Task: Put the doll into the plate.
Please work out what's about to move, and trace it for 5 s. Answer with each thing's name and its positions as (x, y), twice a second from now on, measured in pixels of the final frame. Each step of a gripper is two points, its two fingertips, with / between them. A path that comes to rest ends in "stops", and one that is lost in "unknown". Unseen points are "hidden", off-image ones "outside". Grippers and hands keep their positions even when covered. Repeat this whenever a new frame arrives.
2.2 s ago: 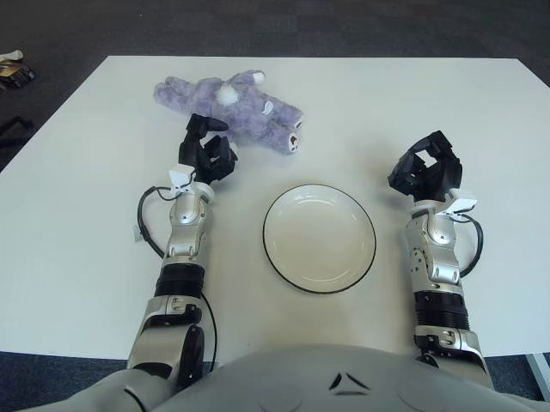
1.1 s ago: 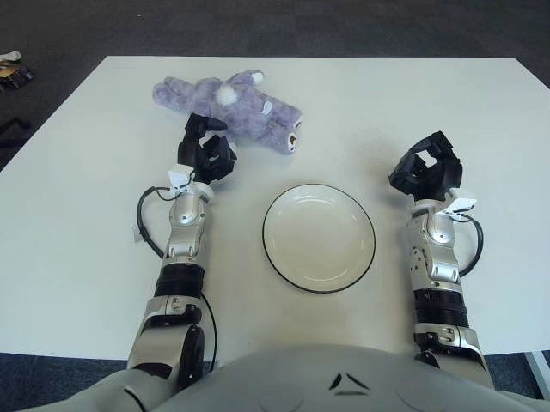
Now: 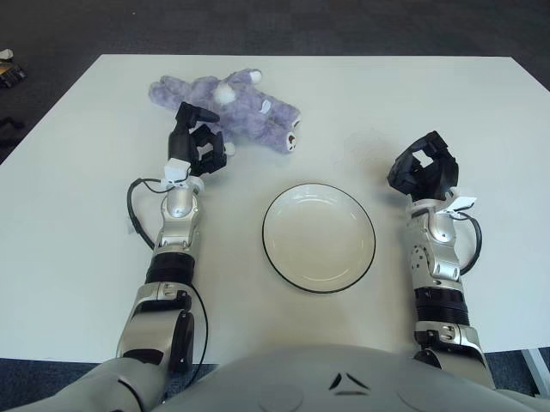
left gripper: (220, 132)/(219, 118) (216, 121)/(215, 105) (214, 116)/(213, 97) (217, 121)/(216, 90) (222, 127)/(222, 78) (220, 129)/(227, 66) (218, 126)/(229, 56) (220, 126)/(232, 57) (222, 128)/(236, 64) (224, 130)/(240, 71) (232, 129)/(245, 74)

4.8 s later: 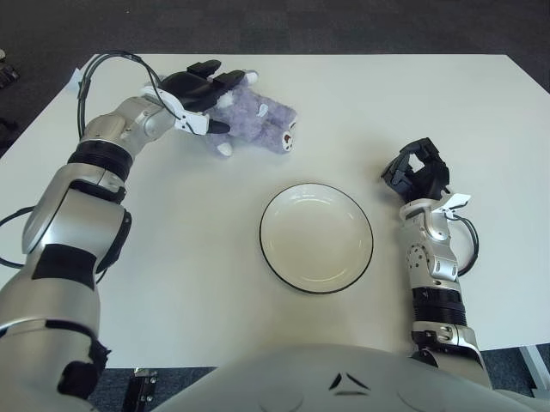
left gripper: (230, 129)/(245, 73) (234, 130)/(246, 75) (241, 134)/(250, 78) (245, 135)/(252, 82) (245, 138)/(252, 83) (245, 140)/(252, 81) (244, 141)/(250, 85) (243, 141)/(248, 88) (240, 140)/(245, 89) stops

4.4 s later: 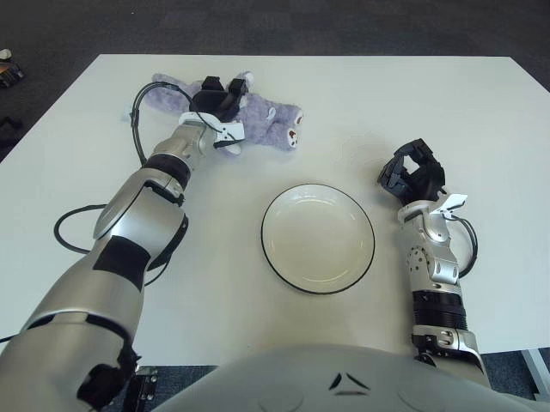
purple plush rabbit doll: (230, 112) (229, 113) (227, 115) (226, 116) (225, 116) (225, 115) (225, 115) (231, 109) (240, 103) (251, 97) (260, 96)
left gripper: (238, 138)/(244, 90) (237, 137)/(244, 91) (236, 136)/(245, 92) (235, 136)/(245, 93) (235, 136)/(244, 93) (234, 135)/(244, 92) (236, 131)/(246, 88) (243, 123)/(251, 78) (248, 116)/(257, 67) (253, 111)/(263, 60) (256, 113)/(271, 58)

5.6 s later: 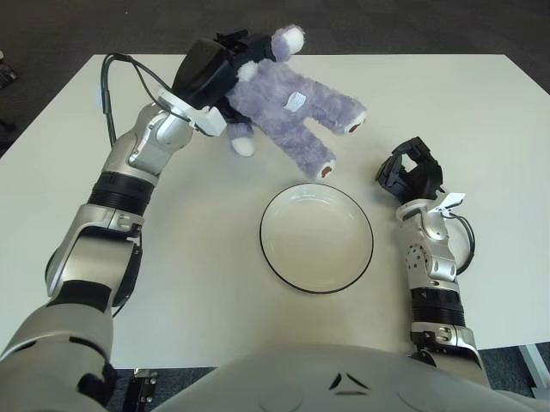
purple plush rabbit doll: (267, 100) (283, 125) (295, 150) (305, 174) (314, 199) (318, 204) (320, 204) (319, 197) (322, 185) (323, 179) (324, 179)
left gripper: (254, 118)/(274, 59) (253, 137)/(280, 76) (257, 155)/(289, 97) (264, 172)/(298, 120) (272, 190)/(308, 143) (275, 193)/(312, 148) (276, 194)/(313, 149) (279, 192)/(320, 154) (278, 186)/(318, 140) (278, 185)/(319, 136) (279, 185)/(320, 136)

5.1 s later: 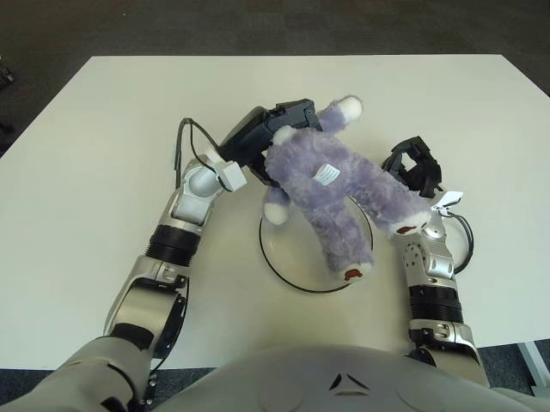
purple plush rabbit doll: (324, 179) (322, 185) (319, 190) (319, 191) (320, 193) (324, 195) (329, 199) stops
left gripper: (279, 185)/(320, 136) (278, 187)/(321, 142) (278, 191)/(322, 151) (275, 196)/(322, 154) (276, 201)/(323, 155) (281, 204)/(328, 151) (291, 209)/(337, 144) (294, 212)/(345, 137) (291, 215)/(352, 133) (292, 214)/(353, 127) (292, 206)/(347, 117)

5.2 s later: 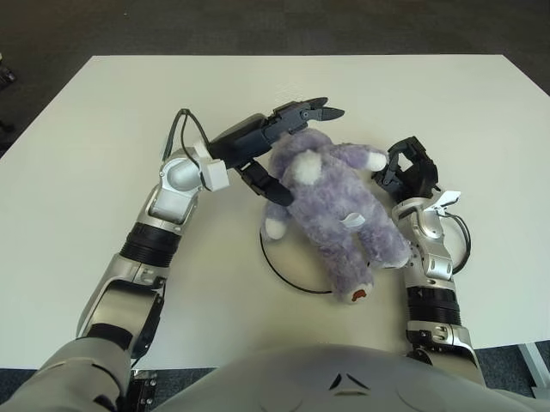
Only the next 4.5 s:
left gripper: (292, 203)/(345, 112) (279, 161)/(310, 73) (265, 119)/(274, 34) (261, 99)/(261, 25) (255, 94)/(254, 42) (244, 90)/(243, 64) (241, 100)/(242, 83) (237, 110)/(240, 103) (237, 118)/(240, 113) (244, 128)/(248, 122)

